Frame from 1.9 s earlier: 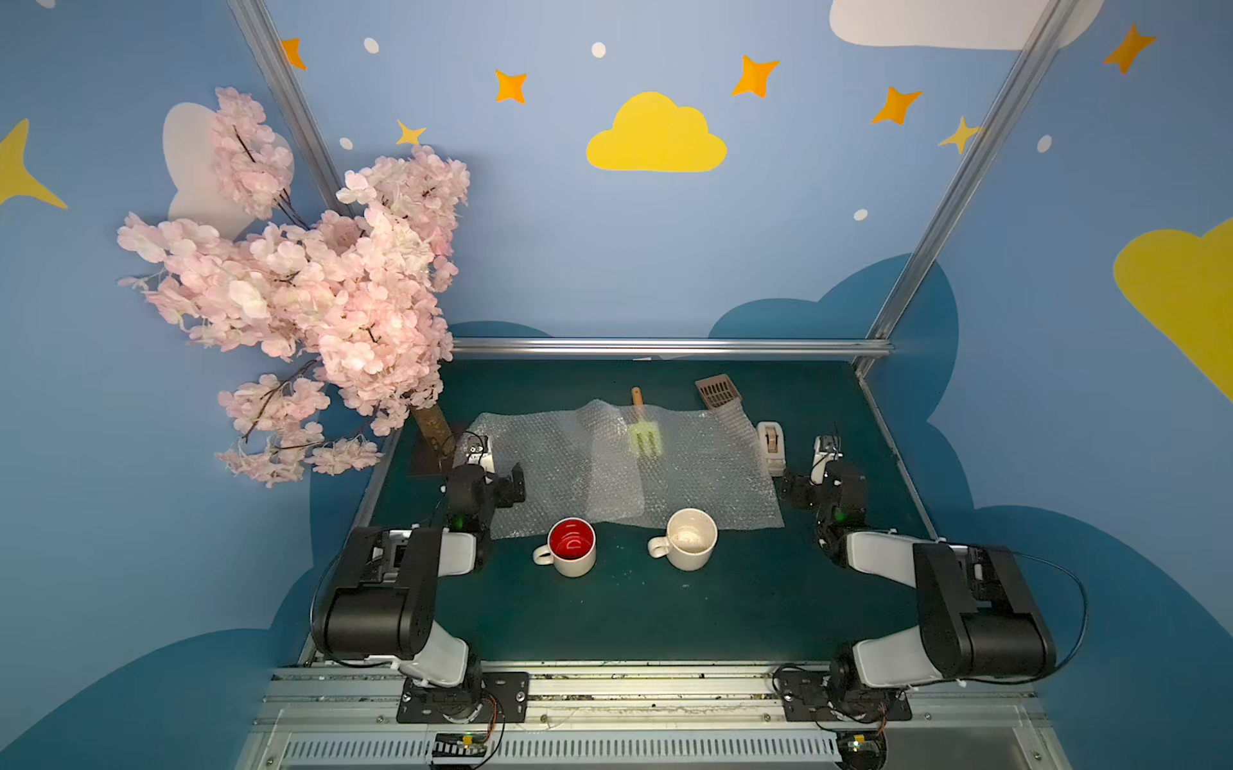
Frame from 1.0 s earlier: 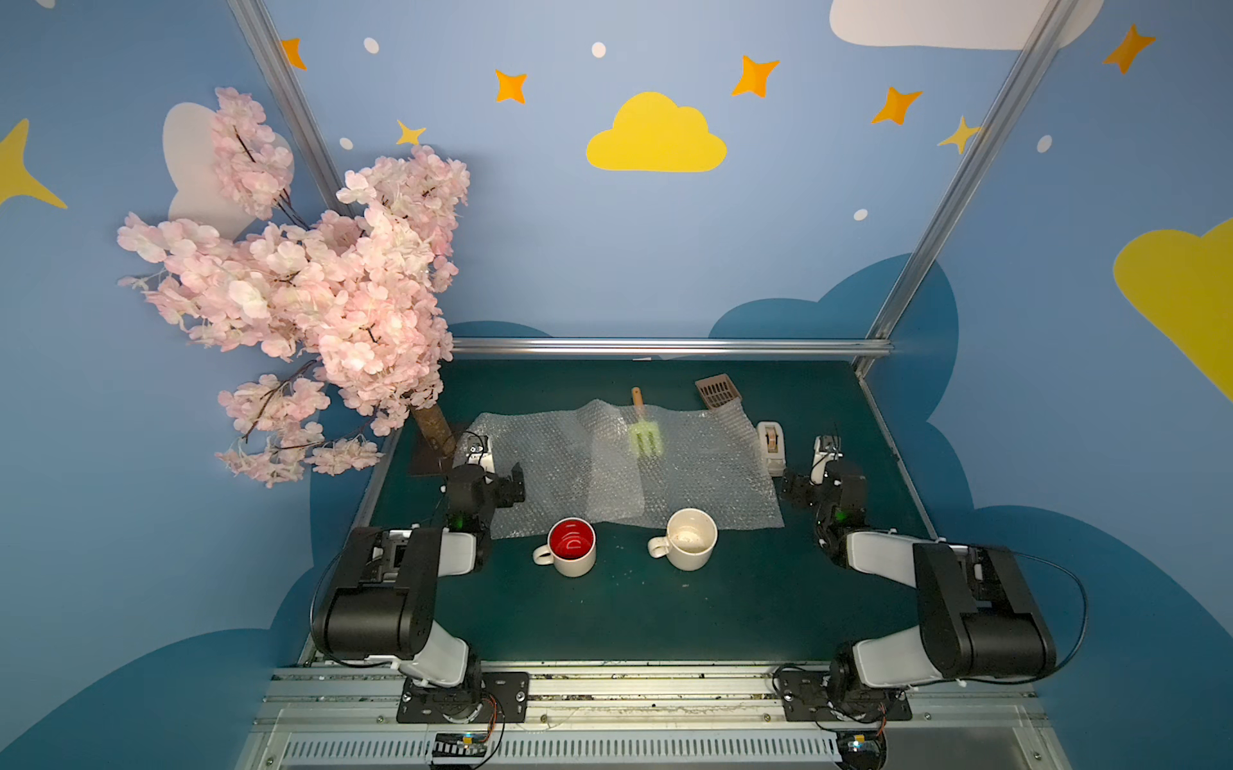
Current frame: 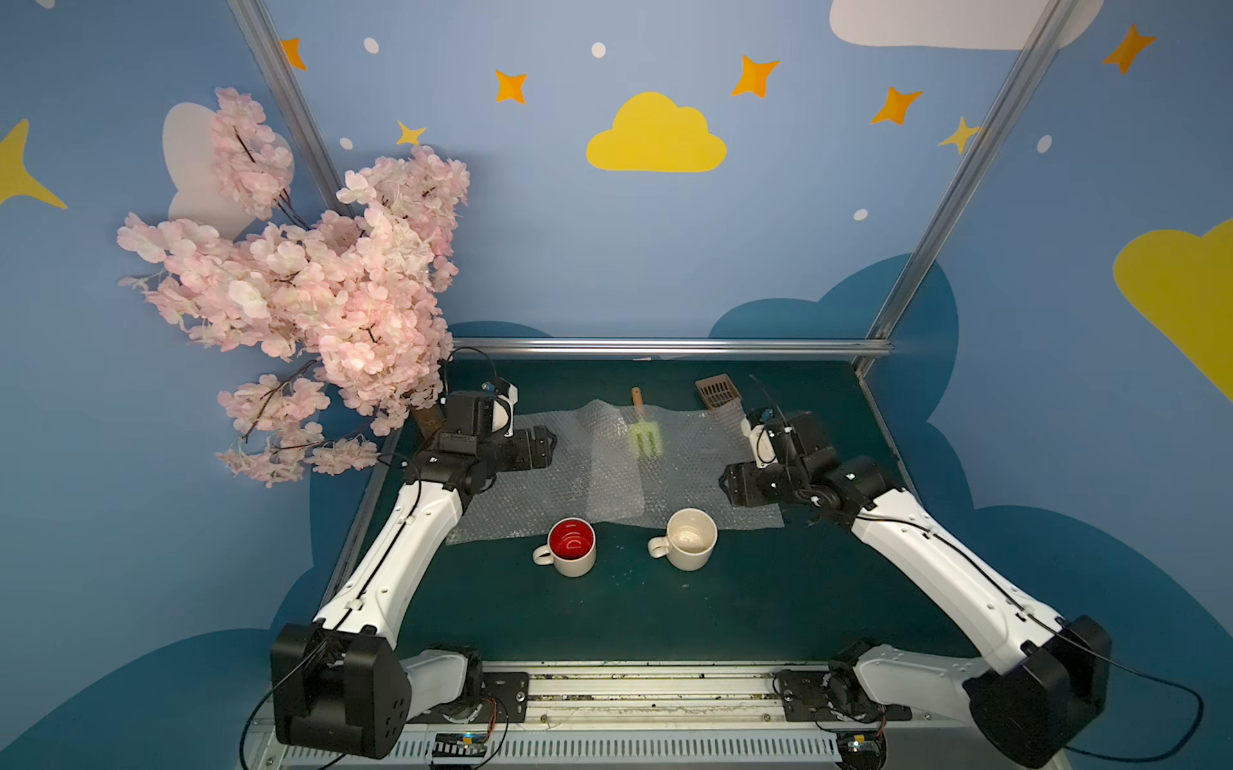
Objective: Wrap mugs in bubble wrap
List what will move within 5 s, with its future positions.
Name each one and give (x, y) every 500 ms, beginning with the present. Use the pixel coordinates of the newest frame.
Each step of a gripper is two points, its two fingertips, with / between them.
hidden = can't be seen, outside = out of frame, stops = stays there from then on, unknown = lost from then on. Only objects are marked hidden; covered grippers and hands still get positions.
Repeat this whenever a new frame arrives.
white mug: (688, 539) (688, 539) (686, 512) (685, 485) (687, 463) stops
robot's left gripper: (511, 441)/(553, 437) (546, 463)/(581, 461) (551, 467)/(586, 464) (553, 468)/(587, 466) (555, 468)/(589, 467) stops
robot's right gripper: (721, 481)/(757, 476) (700, 527)/(723, 522) (706, 525)/(707, 524) (706, 470)/(708, 469) (704, 449)/(706, 449) (704, 449)/(706, 449) (715, 466)/(753, 461) (754, 507)/(788, 517) (757, 504)/(783, 519) (751, 507)/(767, 518) (751, 511)/(768, 525)

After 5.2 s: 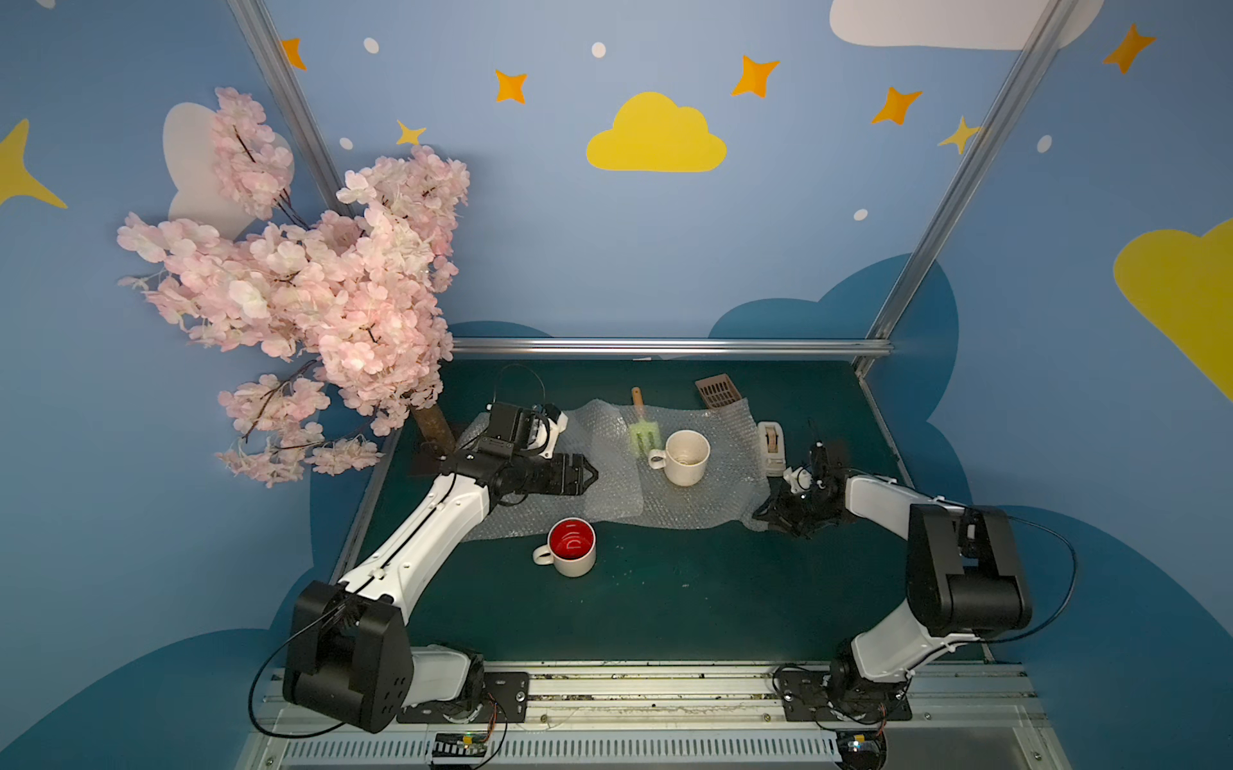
white mug: (684, 458) (685, 459) (695, 467) (708, 479) (718, 488) stops
bubble wrap sheet: (678, 468) (681, 466) (692, 474) (704, 484) (711, 491) (713, 494) (701, 490) stops
robot's left gripper: (560, 473)/(595, 473) (564, 476)/(599, 477) (578, 471)/(613, 473) (588, 470)/(625, 470) (563, 481)/(598, 478) (545, 488)/(580, 482) (573, 490)/(609, 488) (641, 493)/(678, 495) (686, 492)/(721, 495) (696, 501)/(728, 501) (698, 493)/(727, 494)
robot's right gripper: (754, 516)/(763, 522) (766, 519)/(767, 519) (781, 529)/(781, 529) (788, 547)/(788, 547) (796, 548)/(796, 548) (793, 534)/(793, 534) (763, 482)/(763, 482) (737, 474)/(737, 474) (729, 484)/(729, 484) stops

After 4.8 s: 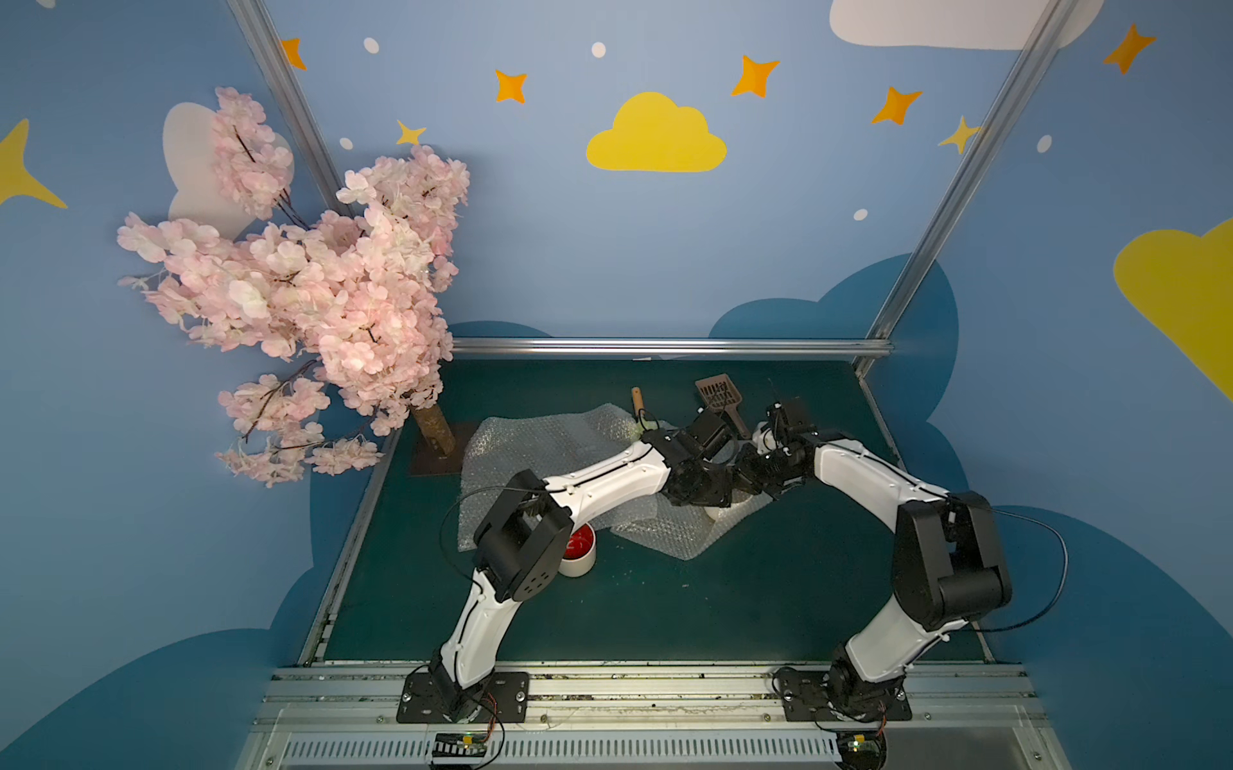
white mug: (724, 493) (726, 493) (734, 487) (728, 485) (730, 489) (721, 495) (712, 500) (706, 509) (708, 517) stops
bubble wrap sheet: (699, 489) (701, 489) (735, 487) (742, 486) (741, 493) (733, 500) (725, 507) (720, 513) stops
robot's left gripper: (697, 495)/(728, 496) (702, 492)/(726, 493) (710, 488)/(717, 488) (707, 487)/(708, 488) (708, 489)/(709, 489) (704, 491)/(706, 492) (691, 496)/(693, 497) (688, 505)/(688, 506) (684, 503)/(689, 507) (659, 466)/(692, 483) (643, 521)/(682, 516)
robot's right gripper: (727, 482)/(727, 482) (729, 480)/(730, 481) (727, 469)/(739, 478) (741, 466)/(766, 483) (754, 489)/(780, 505) (754, 500)/(756, 501) (738, 512)/(738, 512) (735, 509)/(735, 509) (716, 514)/(716, 514) stops

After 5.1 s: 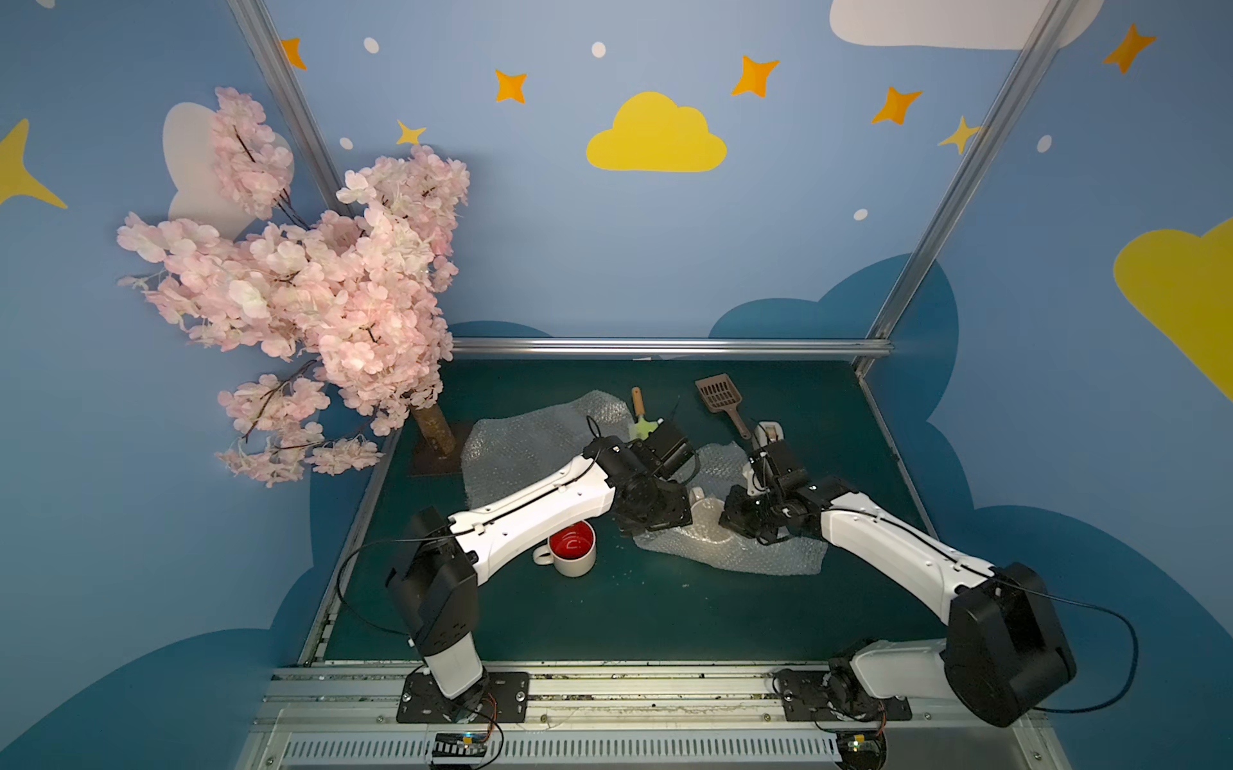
white mug: (711, 520) (713, 519) (715, 518) (716, 518) (718, 518) (704, 521) (687, 518) (673, 521) (662, 514) stops
bubble wrap sheet: (722, 518) (725, 518) (726, 518) (727, 518) (729, 519) (723, 519) (713, 525) (706, 535) stops
robot's left gripper: (647, 526)/(685, 517) (694, 546)/(723, 526) (695, 554)/(719, 533) (691, 548)/(713, 528) (690, 544)/(706, 532) (682, 538)/(686, 536) (663, 530)/(667, 529) (648, 524)/(651, 525) (637, 520)/(640, 520) stops
robot's right gripper: (722, 520)/(722, 520) (724, 519)/(724, 519) (726, 519)/(726, 519) (725, 517)/(728, 518) (717, 512)/(734, 521) (749, 512)/(776, 527) (760, 540)/(792, 558) (744, 572)/(773, 584) (734, 594)/(756, 599) (726, 594)/(738, 596) (732, 586)/(732, 586)

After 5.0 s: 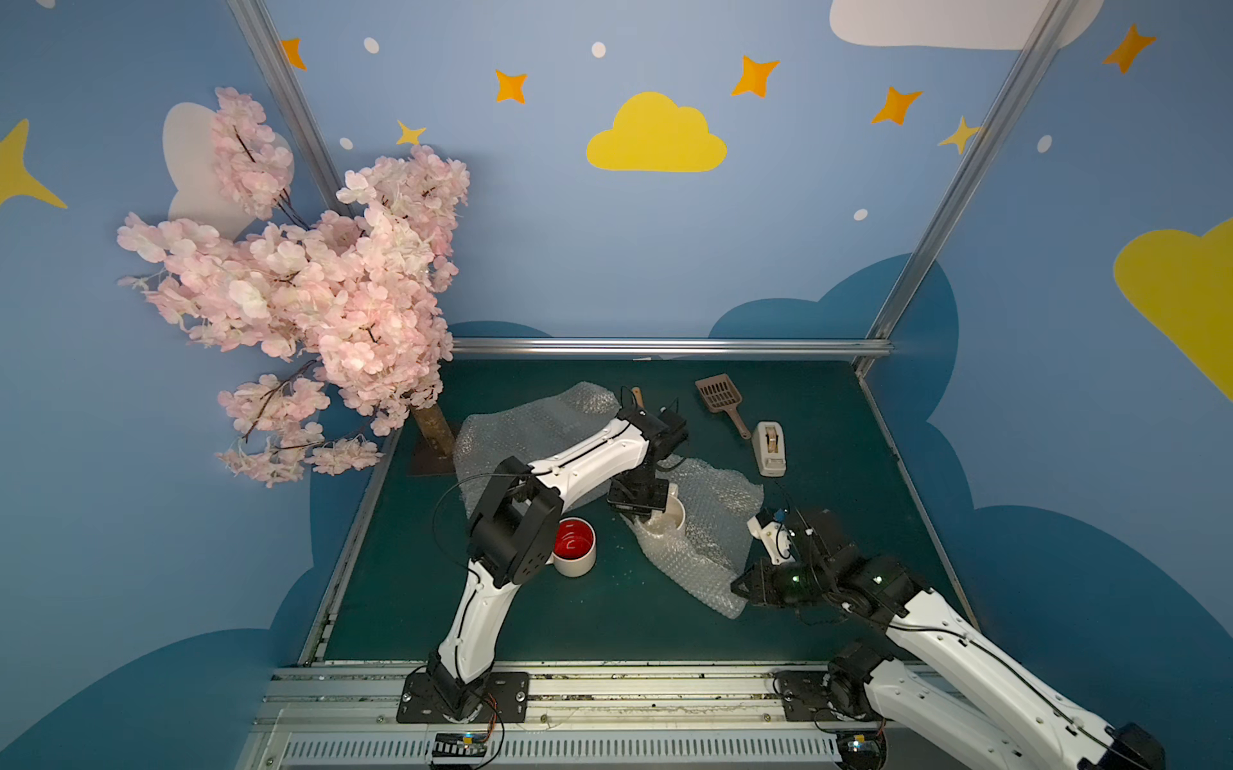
robot's left gripper: (638, 521)/(641, 521) (646, 524)/(649, 525) (646, 525)/(649, 526) (644, 521)/(654, 524) (622, 497)/(652, 503) (625, 531)/(663, 527) (633, 539)/(665, 526) (647, 536)/(664, 528) (650, 524)/(655, 522) (632, 513)/(636, 513) (627, 512)/(631, 512)
robot's right gripper: (732, 586)/(732, 586) (694, 525)/(694, 525) (678, 517)/(678, 517) (669, 522)/(669, 522) (668, 525)/(668, 525) (669, 522)/(669, 522) (668, 519)/(668, 519) (667, 516)/(672, 518) (668, 502)/(693, 513) (740, 520)/(769, 535) (746, 559)/(775, 577)

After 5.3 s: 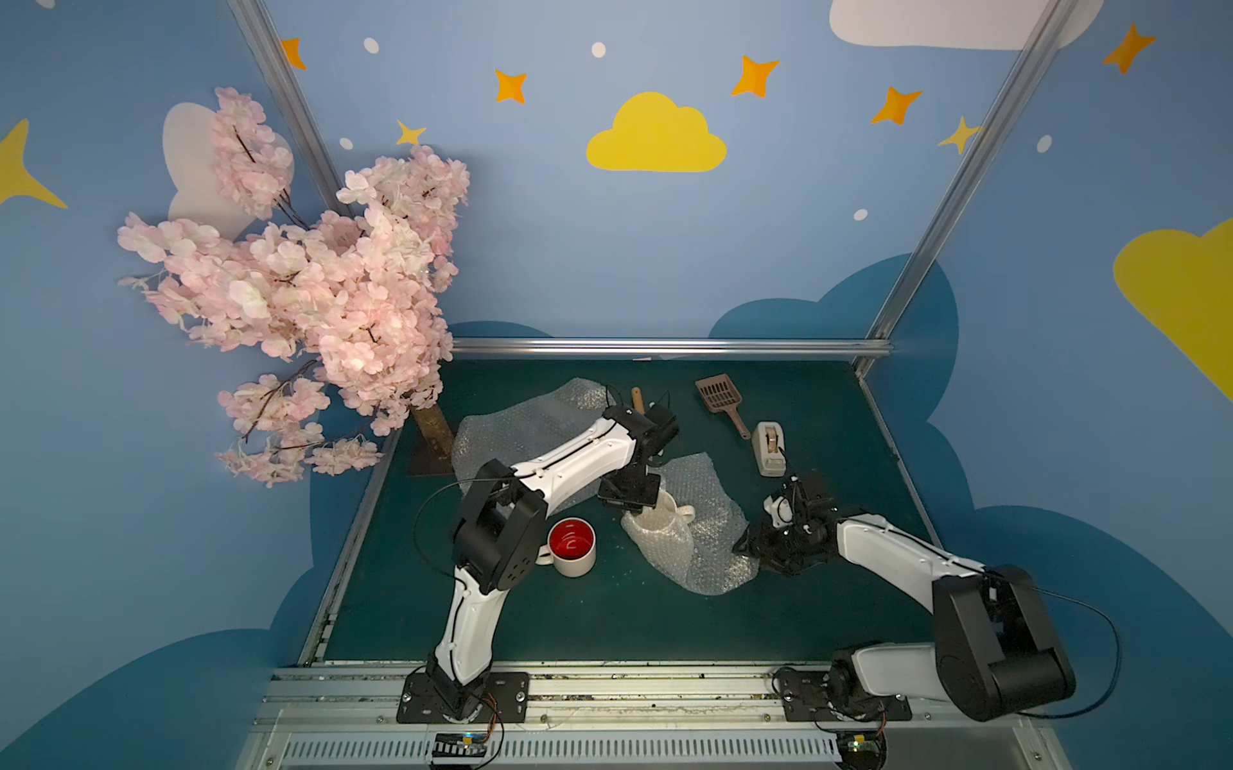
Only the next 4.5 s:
bubble wrap sheet: (692, 526) (692, 526) (686, 524) (677, 523) (672, 521) (666, 518) (662, 516) stops
robot's left gripper: (627, 511)/(631, 512) (627, 511)/(631, 512) (639, 513)/(643, 514) (647, 515)/(651, 516) (647, 515)/(651, 516) (637, 505)/(655, 509) (626, 525)/(662, 521) (625, 535)/(656, 523) (627, 531)/(654, 515) (626, 526)/(653, 509)
robot's right gripper: (734, 550)/(755, 561) (742, 553)/(743, 553) (716, 524)/(716, 524) (678, 514)/(678, 514) (665, 518)/(665, 518) (662, 515)/(662, 515) (657, 507)/(657, 507) stops

